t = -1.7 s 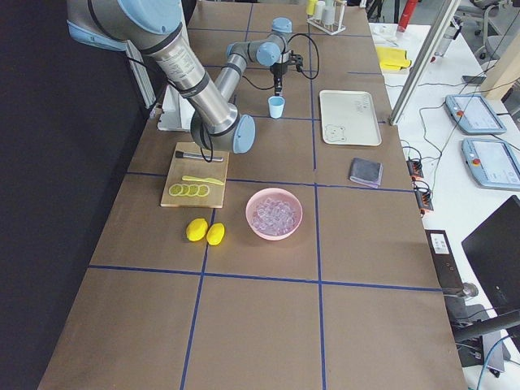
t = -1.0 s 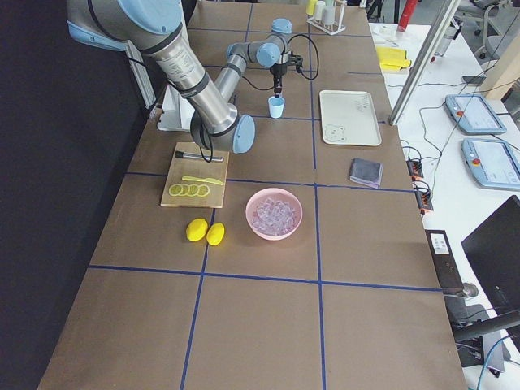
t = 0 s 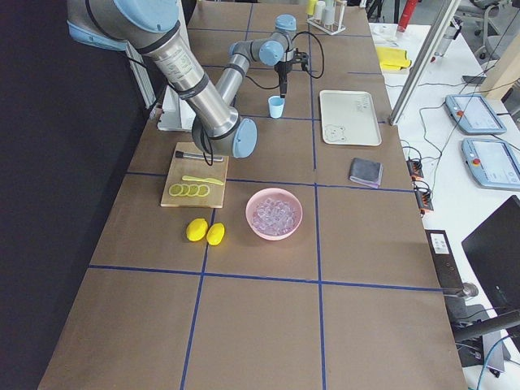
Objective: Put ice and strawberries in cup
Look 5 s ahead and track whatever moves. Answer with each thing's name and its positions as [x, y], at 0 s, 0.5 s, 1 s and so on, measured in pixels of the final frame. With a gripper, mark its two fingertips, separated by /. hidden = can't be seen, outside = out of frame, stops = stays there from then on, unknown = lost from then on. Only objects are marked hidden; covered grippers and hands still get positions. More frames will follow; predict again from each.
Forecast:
red strawberry: hidden hidden [276, 46] [276, 46] [276, 46] [276, 46] [276, 46] [276, 46] [276, 44] [277, 40] [283, 35]
robot's left gripper: outside [288, 5]/[290, 12] [281, 24]/[283, 30] [276, 35]/[279, 43] [277, 39]/[279, 47] [277, 41]/[279, 48] [277, 43]/[279, 48] [278, 44]/[279, 48] [277, 45]/[278, 47] [277, 39]/[278, 41] [285, 34]/[286, 36]
robot's right gripper: [281, 85]/[282, 97] [291, 88]/[293, 102] [302, 102]/[306, 117] [312, 117]/[318, 134] [317, 133]/[325, 151] [319, 143]/[328, 162] [319, 145]/[329, 164] [319, 146]/[328, 165] [319, 147]/[328, 166] [317, 152]/[326, 172] [317, 184]/[328, 206]

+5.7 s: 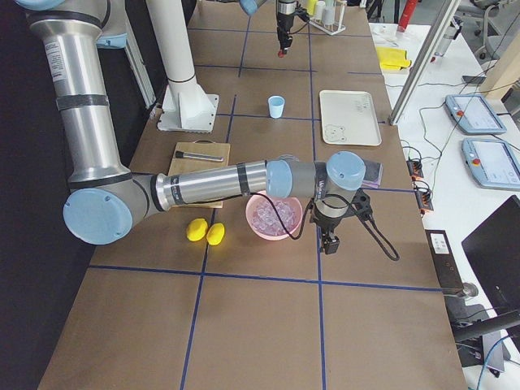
red strawberry: [281, 54] [283, 69] [280, 79] [276, 88] [276, 93] [276, 98] [277, 102] hidden hidden hidden hidden
robot's left gripper: [282, 53]/[284, 55] [285, 68]/[287, 71] [282, 79]/[283, 82] [277, 89]/[279, 92] [277, 93]/[279, 97] [278, 94]/[279, 97] [277, 92]/[280, 98] [276, 88]/[281, 99] [284, 81]/[288, 92] [292, 55]/[293, 67] [298, 32]/[297, 44]
robot's right gripper: [313, 223]/[323, 249] [312, 230]/[321, 257] [311, 231]/[319, 258] [310, 231]/[319, 259] [311, 231]/[319, 259] [311, 231]/[319, 259] [311, 231]/[319, 259] [311, 231]/[319, 259] [310, 232]/[319, 260] stops

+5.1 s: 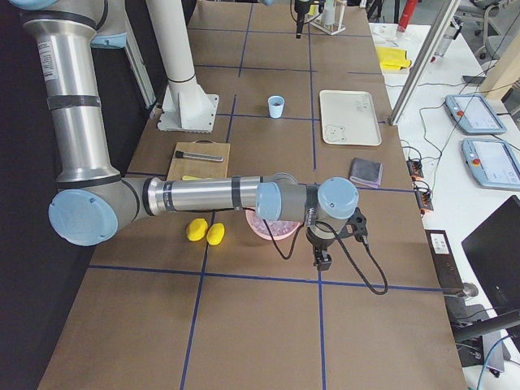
robot's left gripper: [299, 28]/[298, 39] [301, 2]/[298, 11] outside outside/[295, 0] outside/[295, 0] outside outside outside outside stops
robot's right gripper: [310, 234]/[317, 263] [310, 235]/[317, 264] [309, 235]/[317, 264] [310, 235]/[317, 264] [310, 235]/[317, 264] [310, 235]/[317, 264] [311, 235]/[318, 264] [310, 235]/[317, 264] [310, 236]/[317, 265] [307, 241]/[313, 270] [303, 250]/[308, 280]

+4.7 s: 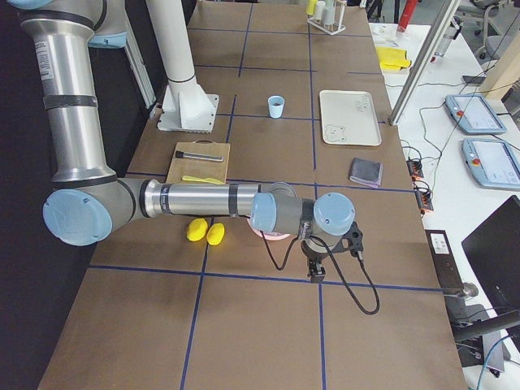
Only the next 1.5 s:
robot's right gripper: [306, 245]/[311, 274] [303, 251]/[308, 282] stops

